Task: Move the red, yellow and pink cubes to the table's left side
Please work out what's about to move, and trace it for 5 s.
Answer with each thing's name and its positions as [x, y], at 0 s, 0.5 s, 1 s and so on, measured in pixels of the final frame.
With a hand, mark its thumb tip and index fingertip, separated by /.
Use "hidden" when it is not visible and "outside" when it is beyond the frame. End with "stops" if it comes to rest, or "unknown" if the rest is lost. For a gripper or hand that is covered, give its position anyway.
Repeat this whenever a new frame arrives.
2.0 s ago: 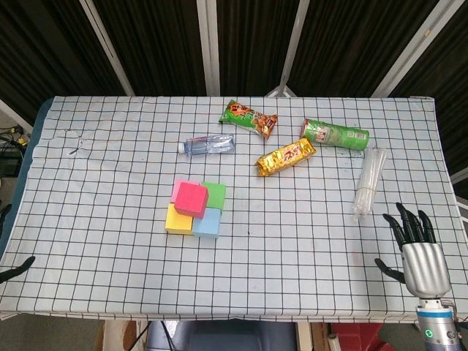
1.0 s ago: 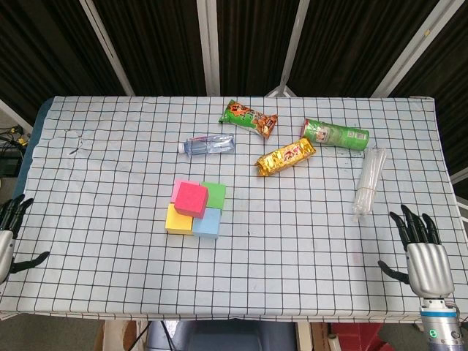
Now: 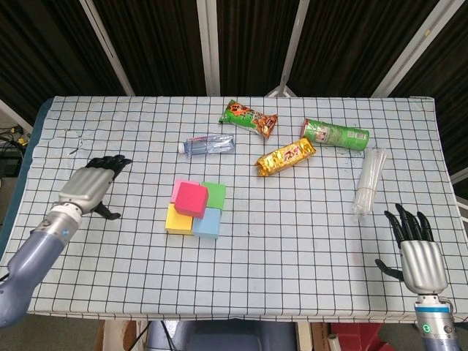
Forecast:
red cube: [191, 200] [191, 200] [191, 200] [191, 200] [185, 190] [145, 163] [99, 153] [107, 168] stops
left robot hand: [119, 216]/[131, 161] [159, 217]/[173, 167] [179, 214]/[194, 167] [187, 215]/[202, 177] [183, 206]/[197, 171] [142, 181]/[157, 145] [98, 171]/[111, 135] [127, 179]/[133, 136] [152, 186]/[159, 141] [139, 203]/[151, 163] [122, 223]/[137, 188]

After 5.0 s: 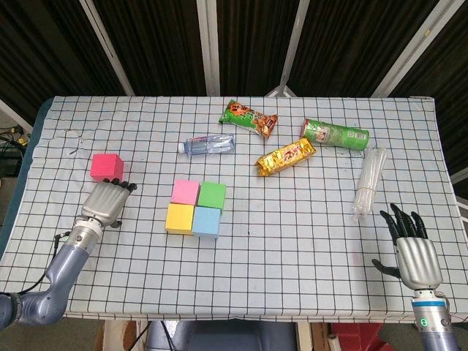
yellow cube: [180, 219] [180, 219] [207, 229] [209, 228] [206, 224] [184, 197] [140, 154] [147, 154] stops
pink cube: [185, 195] [185, 195] [220, 200] [226, 198] [225, 196] [220, 189] stops
green cube: [211, 197] [211, 197] [244, 192] [249, 190] stops
light blue cube: [206, 222] [206, 222] [231, 235] stops
left robot hand: [120, 223]/[135, 187] [151, 229]/[167, 199] [192, 241]/[208, 210] [193, 239]/[213, 209] [193, 234]/[213, 206] [169, 211]/[191, 180] [127, 173]/[146, 137] [140, 173]/[155, 129] [181, 191]/[195, 143] [192, 202]/[210, 160] [211, 207]/[230, 172]
right robot hand: [373, 261]/[381, 212] [374, 260]/[382, 211] [374, 260]/[382, 211] [373, 260]/[381, 211] [372, 261]/[379, 212] [374, 260]/[382, 211] [374, 258]/[383, 210] [374, 258]/[382, 210] [373, 260]/[380, 211] [378, 259]/[388, 210] [382, 258]/[394, 209]

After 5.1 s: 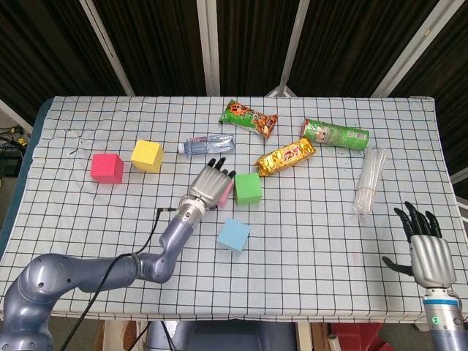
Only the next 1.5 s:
pink cube: [218, 191] [216, 187] [153, 207] [127, 199]
left robot hand: [215, 208]/[234, 174] [211, 203]/[231, 173] [150, 222]/[171, 186] [140, 228]/[162, 183]
right robot hand: [383, 258]/[396, 209] [382, 259]/[394, 210] [379, 261]/[389, 212] [374, 262]/[382, 213]

